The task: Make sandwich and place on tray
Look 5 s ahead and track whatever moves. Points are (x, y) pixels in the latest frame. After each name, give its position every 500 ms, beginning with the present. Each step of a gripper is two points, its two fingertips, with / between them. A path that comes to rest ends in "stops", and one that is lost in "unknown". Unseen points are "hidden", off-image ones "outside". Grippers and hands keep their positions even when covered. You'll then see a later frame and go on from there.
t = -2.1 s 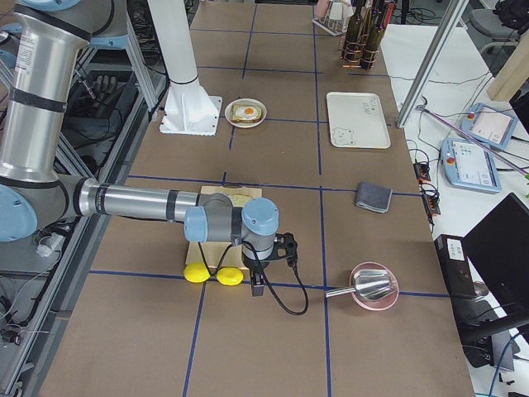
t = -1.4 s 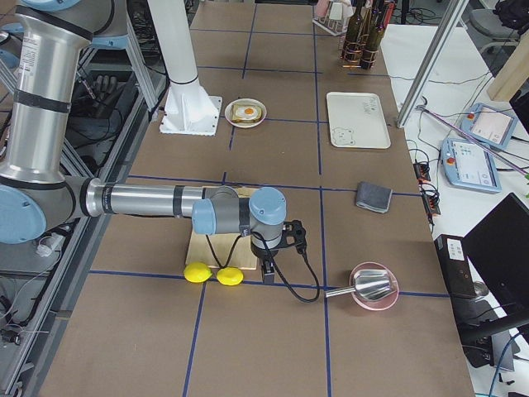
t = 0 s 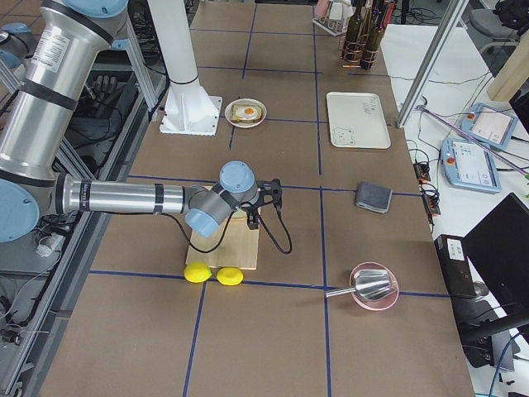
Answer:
bread slice: (240, 207) (240, 207) (240, 207) (240, 207) (240, 207) (240, 207) (239, 206) (239, 202) (244, 191) (258, 165) (259, 140)
robot's right gripper: (255, 199)/(256, 224) (245, 197)/(245, 217) (233, 203)/(234, 219) (227, 209)/(228, 223) (225, 211)/(226, 223) (224, 213)/(225, 222) (223, 215)/(223, 219) (222, 210)/(222, 211) (227, 197)/(227, 197) (245, 170)/(245, 171) (260, 136)/(260, 137)

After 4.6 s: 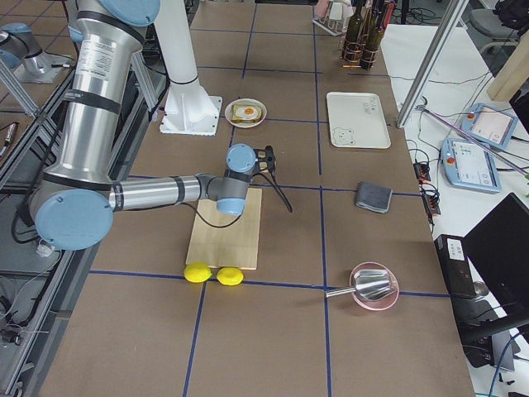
bread slice: (260, 160) (259, 136) (258, 111) (252, 107) stops
robot's left gripper: outside/(284, 4) outside/(284, 4) outside/(285, 4) outside/(285, 4) outside/(285, 5) outside/(285, 5) outside/(285, 4) outside/(294, 2) outside/(307, 2) (304, 28)/(296, 31) (276, 62)/(273, 65)
robot's right gripper: (249, 164)/(249, 164) (260, 131)/(260, 132) (249, 112)/(249, 112) (239, 110)/(239, 110) (240, 112)/(240, 113) (246, 106)/(247, 118) (262, 108)/(262, 127) (287, 132)/(290, 151) (294, 185)/(304, 206) (283, 228)/(293, 255) (276, 237)/(284, 264)

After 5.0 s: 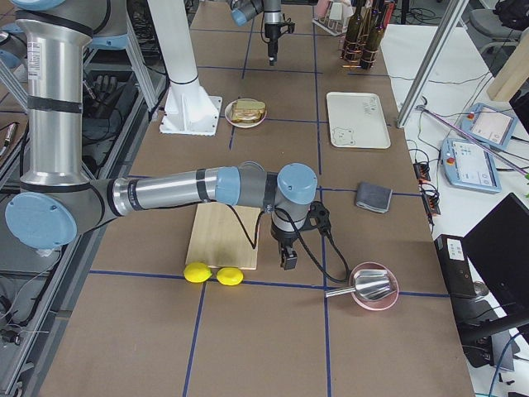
bread slice: (249, 108) (249, 108) (249, 108) (249, 108) (249, 108) (249, 108) (250, 106) (278, 103) (311, 99) (343, 95) (354, 100)
white plate with egg toast: (246, 113) (246, 113) (246, 113) (246, 113) (246, 113) (246, 113) (246, 113) (274, 109) (306, 105) (338, 102) (350, 107)
robot's left gripper: (276, 62)/(273, 66) (260, 85)/(259, 90) (255, 96)/(254, 99) (251, 100)/(251, 102) (249, 102)/(249, 104) (248, 104)/(247, 105) (247, 103)/(247, 103) (266, 91)/(266, 91) (302, 81)/(302, 81) (336, 88)/(336, 88) (352, 97)/(352, 97)
robot's right gripper: (276, 237)/(284, 265) (275, 237)/(283, 265) (275, 237)/(283, 265) (275, 237)/(283, 265) (275, 238)/(283, 266) (276, 237)/(284, 265) (276, 237)/(284, 265) (276, 238)/(283, 266) (275, 242)/(281, 271) (271, 246)/(276, 276) (270, 247)/(276, 277)

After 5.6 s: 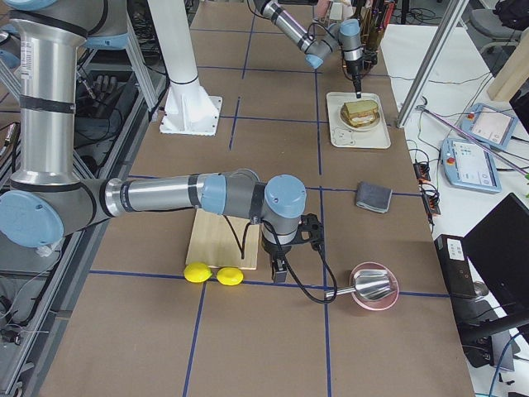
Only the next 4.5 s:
robot's left gripper: (356, 96)/(357, 100) (354, 86)/(354, 93) (327, 64)/(325, 69) (311, 28)/(306, 35) (298, 4)/(293, 11) outside/(278, 4) outside/(275, 3) stops
robot's right gripper: (270, 247)/(275, 277) (269, 248)/(274, 277) (267, 251)/(271, 280) (266, 257)/(269, 287) stops

